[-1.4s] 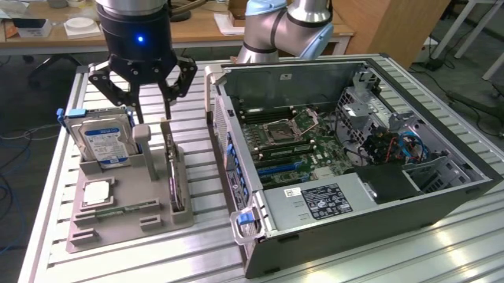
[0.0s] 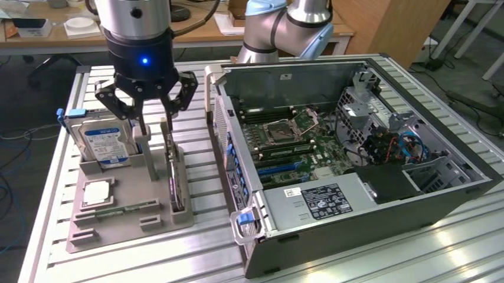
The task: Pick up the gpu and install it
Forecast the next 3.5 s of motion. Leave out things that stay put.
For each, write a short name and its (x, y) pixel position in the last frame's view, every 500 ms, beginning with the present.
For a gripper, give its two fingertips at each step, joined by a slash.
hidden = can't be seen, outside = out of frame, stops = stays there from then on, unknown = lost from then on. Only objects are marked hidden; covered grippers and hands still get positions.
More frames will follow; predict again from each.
gripper: (169, 130)/(146, 134) (169, 132)/(146, 136) (169, 132)/(146, 136) (169, 132)/(146, 136) (169, 133)/(147, 137) (170, 136)/(147, 140) (170, 140)/(147, 144) (171, 142)/(148, 146)

